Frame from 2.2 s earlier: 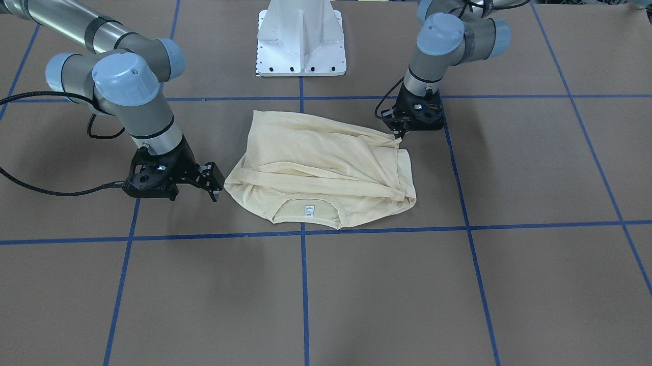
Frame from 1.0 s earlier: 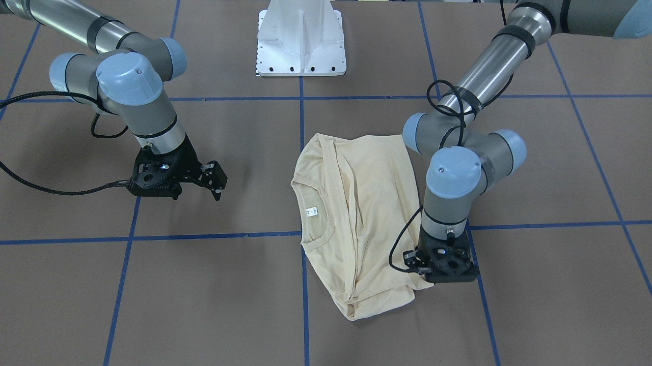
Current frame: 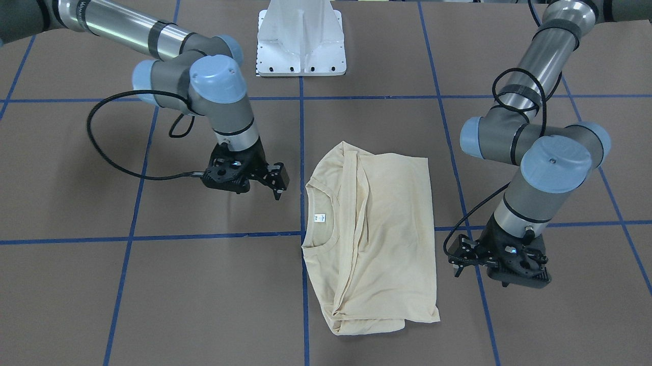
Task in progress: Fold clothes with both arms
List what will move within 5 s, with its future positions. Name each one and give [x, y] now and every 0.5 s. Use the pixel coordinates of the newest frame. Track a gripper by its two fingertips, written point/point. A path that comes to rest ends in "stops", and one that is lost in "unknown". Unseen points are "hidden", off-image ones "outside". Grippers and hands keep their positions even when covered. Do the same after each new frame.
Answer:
cream T-shirt: [374, 240] [374, 240] [373, 239] [361, 231] [350, 223] [338, 215] [323, 206] [311, 198] stops
robot's right gripper: [283, 197]/[247, 191] [320, 187]/[288, 179] [323, 187]/[306, 182] [316, 185]/[310, 184] [306, 182]/[305, 181] [267, 160]/[267, 160] [244, 147]/[243, 147] [255, 145]/[238, 142] [299, 150]/[265, 146] [309, 160]/[292, 158] [298, 160]/[297, 159]

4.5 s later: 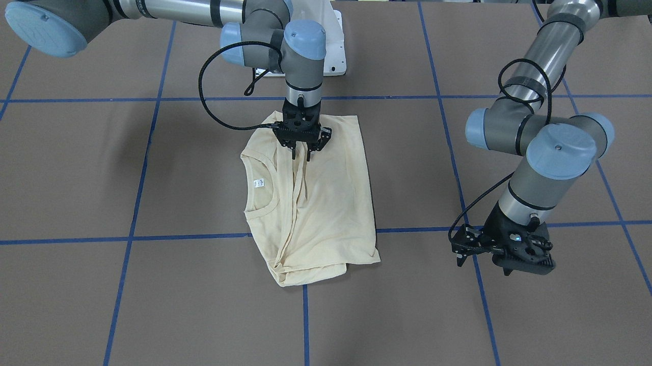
robot's left gripper: [503, 273]/[460, 265] [502, 273]/[460, 264] [502, 272]/[459, 264] [502, 269]/[459, 260] [499, 265]/[456, 256] [450, 206]/[414, 197] [387, 148]/[356, 144] [364, 127]/[336, 126] [353, 123]/[332, 122] stops
robot's right gripper: [309, 160]/[292, 158] [298, 160]/[297, 159] [266, 161]/[265, 161] [238, 162]/[237, 162] [256, 161]/[231, 160] [268, 151]/[232, 151] stops

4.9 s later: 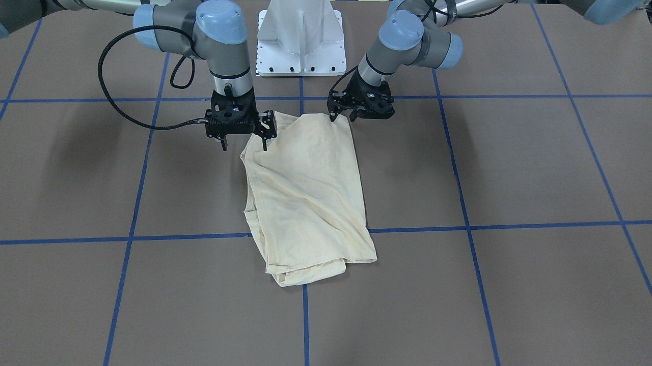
cream T-shirt: [307, 199] [307, 199] [307, 199] [307, 199] [307, 199] [307, 199] [307, 199] [307, 199] [307, 196] [304, 182] [295, 142]
robot's left gripper: [349, 121]/[331, 121] [347, 121]/[332, 121] [342, 122]/[339, 122] [343, 119]/[343, 119] [343, 117]/[343, 117] [343, 117]/[343, 117] [343, 117]/[343, 117] [342, 116]/[342, 116] [341, 114]/[341, 114] [337, 100]/[336, 99] [336, 56]/[335, 56]
robot's right gripper: [264, 149]/[227, 149] [263, 149]/[227, 149] [263, 150]/[227, 149] [265, 147]/[230, 145] [272, 151]/[240, 147] [269, 155]/[242, 152] [261, 156]/[252, 155] [254, 153]/[254, 153] [252, 147]/[252, 147] [251, 128]/[251, 128] [243, 89]/[242, 89]

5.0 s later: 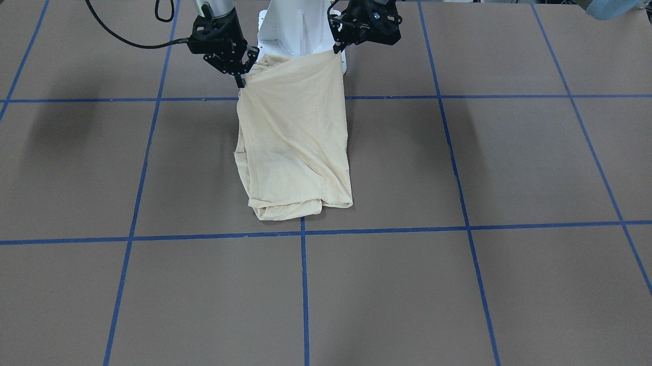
cream T-shirt: [294, 139] [295, 146] [296, 155] [296, 169] [298, 173] stops
robot's left gripper: [335, 54]/[335, 54] [333, 73]/[332, 73] [338, 103]/[337, 103] [344, 138]/[343, 138] [353, 170]/[352, 170] [356, 199]/[354, 199] [390, 195]/[361, 193] [401, 193]/[365, 189] stops
robot's right gripper: [243, 88]/[242, 88] [249, 101]/[249, 101] [251, 127]/[251, 127] [254, 148]/[254, 148] [247, 173]/[247, 173] [254, 202]/[245, 201] [277, 199]/[243, 196] [286, 187]/[253, 183] [282, 182]/[260, 180] [262, 193]/[261, 193] [251, 211]/[246, 211]

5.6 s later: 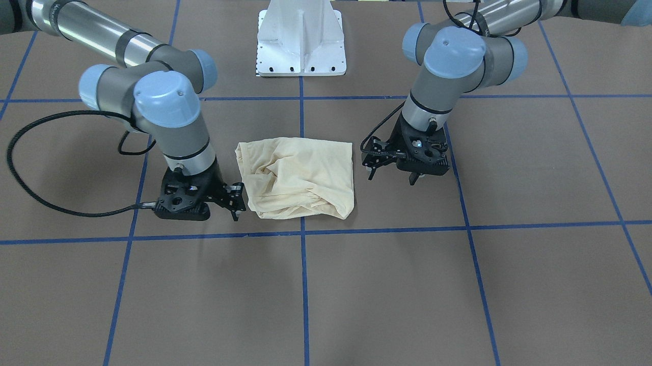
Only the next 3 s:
robot's left gripper: [410, 184]/[371, 179] [484, 168]/[441, 159] [614, 167]/[563, 155] outside outside outside outside
robot's right gripper: [234, 218]/[202, 217] [150, 190]/[102, 193] [23, 159]/outside outside outside outside outside

